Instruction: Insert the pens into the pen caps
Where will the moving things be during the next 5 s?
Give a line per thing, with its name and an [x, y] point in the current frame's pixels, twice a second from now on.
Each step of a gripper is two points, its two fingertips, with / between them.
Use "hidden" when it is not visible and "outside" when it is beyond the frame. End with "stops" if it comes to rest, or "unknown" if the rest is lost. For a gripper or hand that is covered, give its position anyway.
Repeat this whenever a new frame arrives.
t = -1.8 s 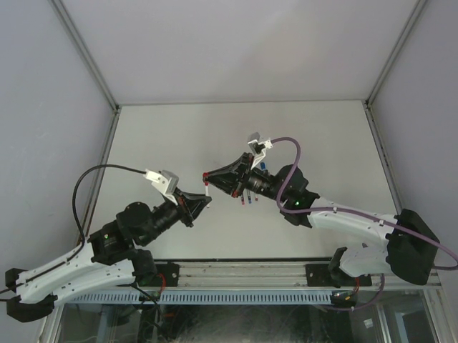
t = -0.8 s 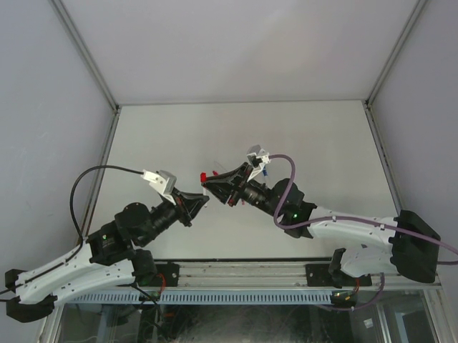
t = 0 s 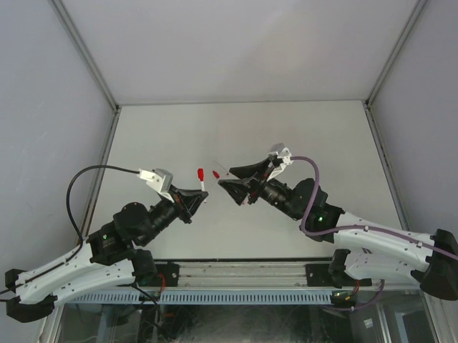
white marker with red end: [203, 188] [203, 188] [204, 189] [205, 191] [206, 195] [208, 202] [212, 212] [209, 214] [205, 216] [201, 217] [200, 217]
robot's left gripper: [206, 192]/[206, 192] [206, 192]/[206, 192] [208, 193]/[208, 193] [209, 195]/[209, 195] [207, 196]/[207, 196] [211, 204]/[211, 204] [213, 214]/[213, 214] [211, 216]/[211, 216] [205, 216]/[205, 216] stops
robot's right gripper: [221, 179]/[230, 169] [212, 167]/[224, 155] [198, 173]/[205, 165] [199, 176]/[199, 176] [197, 180]/[198, 180] [204, 190]/[205, 189] [208, 203]/[209, 202] [206, 205]/[207, 204] [202, 207]/[204, 206] stops

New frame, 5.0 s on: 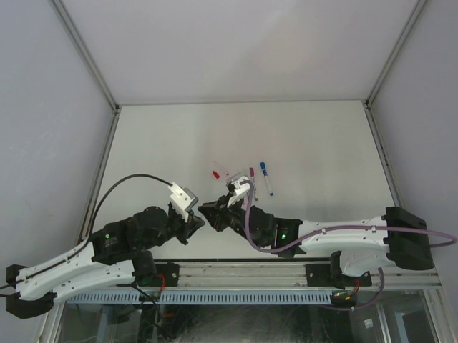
white marker with red end: [200, 218] [203, 202] [208, 198] [214, 199] [222, 193] [228, 189] [231, 194] stops
wide red marker cap: hidden [200, 184] [205, 186] [213, 187] [221, 181] [228, 176] hidden [236, 182] [236, 183] [235, 183] hidden
robot's left gripper: [203, 219]/[203, 219] [206, 195]/[206, 195] [208, 200]/[208, 200] [217, 203]/[217, 203] [223, 198]/[223, 198] [227, 192]/[228, 192] [229, 198]/[230, 198] [232, 196]/[232, 196] [231, 196]/[234, 196] [228, 180]/[233, 179] [189, 169]/[197, 168]
robot's right gripper: [200, 210]/[201, 210] [211, 197]/[219, 190] [237, 191]/[254, 180] [252, 193]/[274, 185] [264, 188]/[287, 188] [264, 193]/[286, 194] [264, 197]/[287, 198] [262, 201]/[285, 202] [263, 201]/[285, 202] [266, 197]/[288, 196] [247, 188]/[266, 184]

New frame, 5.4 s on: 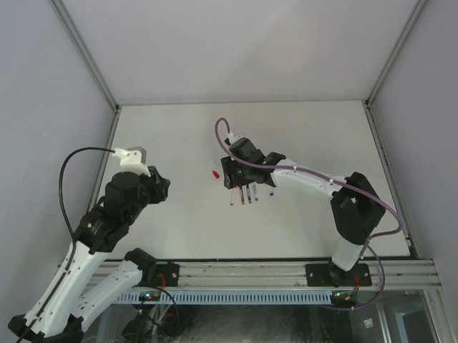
robot's right gripper: [226, 183]/[237, 180] [228, 192]/[233, 191] [228, 192]/[233, 192] [230, 195]/[234, 194] [232, 194]/[233, 194] [233, 195]/[234, 195] [229, 192]/[235, 191] [222, 169]/[227, 168] [222, 167]/[227, 165] [224, 170]/[227, 169] [225, 169]/[226, 169]

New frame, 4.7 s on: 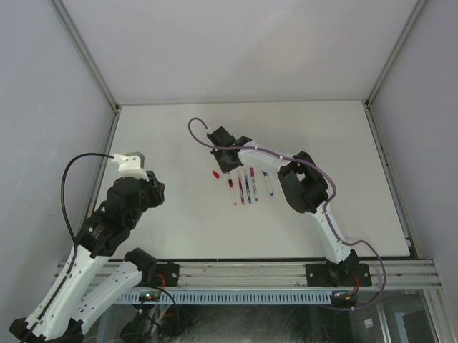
thin white pen: [222, 166] hidden [220, 181] [217, 192] [214, 195] [211, 192] [210, 191] stops
robot's left gripper: [154, 186]/[163, 185] [152, 184]/[166, 183] [174, 188]/[192, 184] [192, 191]/[206, 186] [205, 190]/[214, 185] [210, 186]/[212, 185] stops
robot's right gripper: [225, 170]/[226, 169] [224, 163]/[224, 163] [219, 187]/[219, 187] [218, 203]/[218, 203] [214, 200]/[214, 200] [213, 197]/[213, 197] [211, 197]/[214, 197] [209, 200]/[214, 199] [210, 201]/[211, 201] [211, 200]/[211, 200] [211, 195]/[211, 195]

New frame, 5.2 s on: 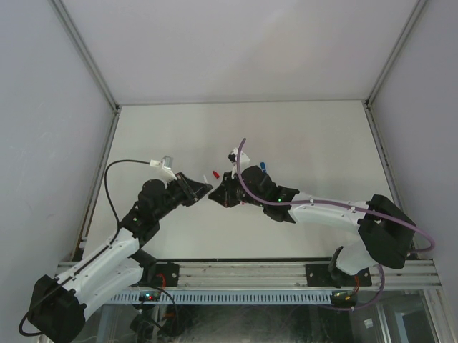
thin white pen: [208, 188] [209, 186] [208, 184] [206, 188] [198, 189] [176, 184] [159, 188] [147, 191] [143, 191] stops
robot's left gripper: [209, 186]/[210, 186] [210, 187]/[211, 186] [209, 187]/[212, 186] [211, 187]/[211, 187] [202, 193]/[202, 193] [179, 186]/[179, 186] [156, 191]/[156, 191] [152, 195]/[152, 195] [147, 194]/[147, 194] stops
robot's right gripper: [211, 195]/[211, 195] [212, 193]/[212, 193] [211, 192]/[211, 192] [210, 193]/[210, 193] [211, 194]/[219, 190] [220, 188]/[236, 182] [213, 178]/[225, 174] [208, 173]/[218, 168] [211, 171]/[219, 168] [214, 174]/[220, 171] [217, 174]/[217, 174]

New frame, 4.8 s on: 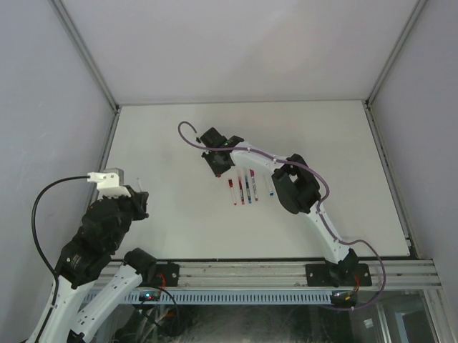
small red pen cap: [218, 174] hidden hidden hidden hidden hidden [232, 222] stops
robot's right gripper: [217, 174]/[219, 173] [212, 189]/[212, 188] [224, 208]/[224, 207] [229, 218]/[229, 218] [232, 223]/[232, 221] [230, 223]/[235, 215] [223, 207]/[244, 200] [222, 204]/[244, 212] [219, 207]/[239, 218] [223, 212]/[241, 222] [227, 217]/[241, 224]

